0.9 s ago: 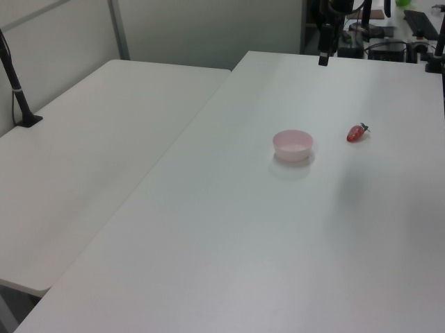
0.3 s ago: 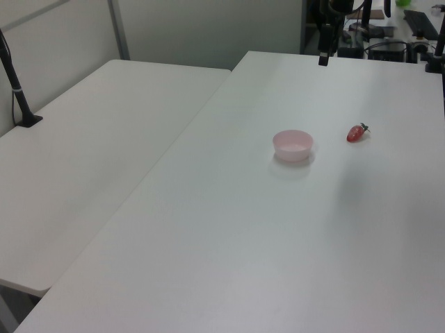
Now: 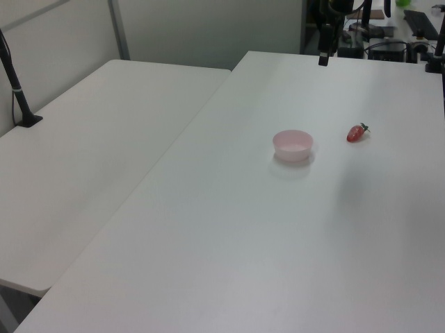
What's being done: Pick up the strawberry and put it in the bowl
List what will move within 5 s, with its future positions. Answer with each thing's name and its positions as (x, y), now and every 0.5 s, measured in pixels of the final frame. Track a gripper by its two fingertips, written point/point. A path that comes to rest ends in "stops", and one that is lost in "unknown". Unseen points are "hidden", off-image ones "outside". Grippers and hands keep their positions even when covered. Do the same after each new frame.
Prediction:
red strawberry: (357, 133) (357, 133) (357, 133) (357, 133) (357, 133) (357, 133) (357, 134) (354, 131) (322, 106) (296, 132) (292, 143)
gripper: (331, 53)/(322, 65) (331, 53)/(322, 66) (335, 54)/(329, 67) (356, 56)/(362, 69) (356, 97)/(366, 111) (349, 124)/(359, 137) (354, 132)/(359, 139) (354, 131)/(359, 137) (320, 101)/(322, 107) (293, 129)/(292, 136) (287, 131)/(281, 143)

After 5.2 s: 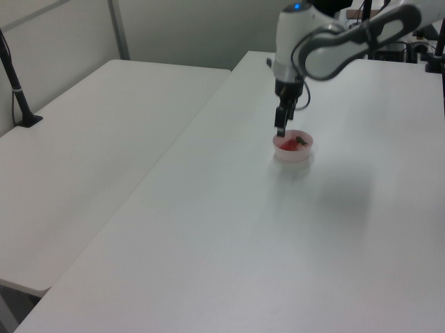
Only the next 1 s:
gripper: (289, 120)/(281, 136) (336, 50)/(326, 64) (341, 33)/(331, 46)

